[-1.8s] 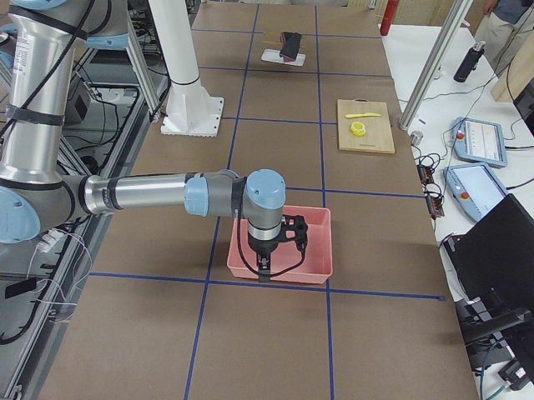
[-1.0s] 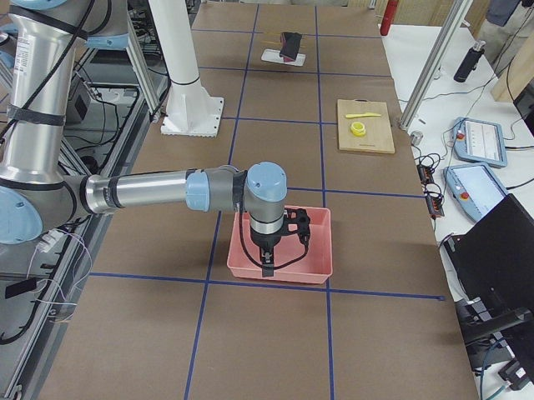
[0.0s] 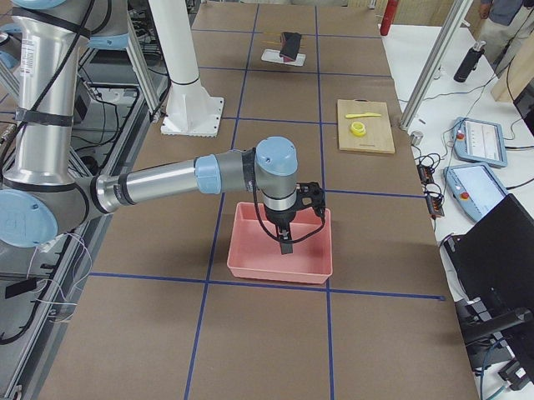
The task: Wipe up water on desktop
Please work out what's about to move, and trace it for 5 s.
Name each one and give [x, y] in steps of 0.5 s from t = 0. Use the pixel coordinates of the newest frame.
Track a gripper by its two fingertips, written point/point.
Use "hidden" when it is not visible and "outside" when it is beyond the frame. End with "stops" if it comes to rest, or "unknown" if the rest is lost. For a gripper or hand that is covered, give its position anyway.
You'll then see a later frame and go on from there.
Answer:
dark grey cloth: [290, 46] [290, 46] [290, 46] [290, 46] [290, 46] [290, 46] [294, 46] [302, 48] [309, 49] [313, 61] [310, 68]
robot's left gripper: outside outside [303, 12]/[298, 16] [297, 28]/[293, 32] [294, 36]/[292, 37] [294, 37]/[294, 37] [295, 35]/[295, 35] [307, 34]/[307, 34] [315, 44]/[315, 44] [318, 50]/[318, 50] [305, 52]/[305, 52]
robot's right gripper: [280, 224]/[286, 251] [283, 218]/[290, 245] [284, 210]/[290, 236] [284, 209]/[290, 236] [284, 209]/[290, 236] [284, 210]/[289, 236] [285, 206]/[291, 232] [295, 175]/[301, 199] [300, 123]/[311, 142] [291, 94]/[302, 107] [287, 83]/[296, 94]

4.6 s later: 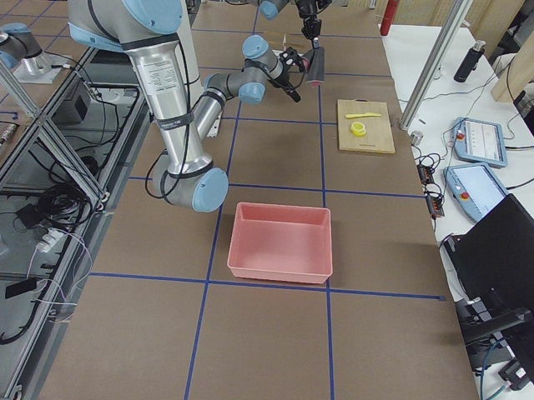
dark grey cloth: [315, 66] [307, 68] [300, 71] [295, 88] [298, 109] [305, 123] [304, 150] [297, 167] [292, 172] [291, 150] [290, 128]
robot's left gripper: [315, 50]/[316, 50] [302, 53]/[302, 53] [296, 56]/[296, 56] [296, 56]/[297, 56] [303, 40]/[306, 37] [311, 13]/[308, 16] outside outside stops
robot's right gripper: [288, 89]/[299, 102] [287, 83]/[296, 93] [291, 85]/[293, 88] [294, 86]/[294, 86] [302, 92]/[303, 93] [310, 117]/[310, 118] [301, 142]/[301, 142] [284, 179]/[284, 179] [289, 145]/[289, 145] [282, 103]/[282, 104] [277, 126]/[277, 126]

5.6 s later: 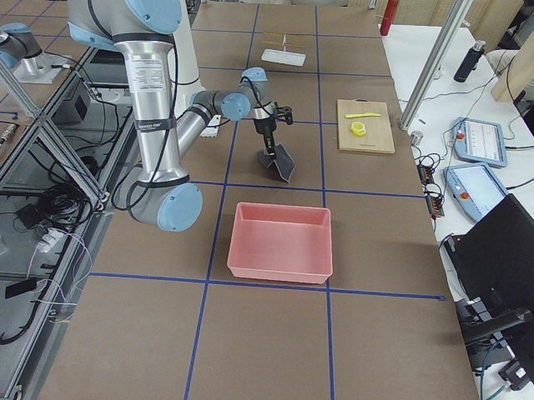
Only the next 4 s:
dark grey cloth: [278, 162] [276, 177] [275, 193] [275, 212] [275, 232] [275, 251] stops
robot's right gripper: [275, 154]/[275, 155] [279, 142]/[279, 143] [271, 179]/[272, 179] [270, 202]/[273, 208] [271, 197]/[272, 221] [262, 221]/[258, 246] [254, 241]/[248, 268] [254, 258]/[250, 286] [249, 254]/[244, 283]

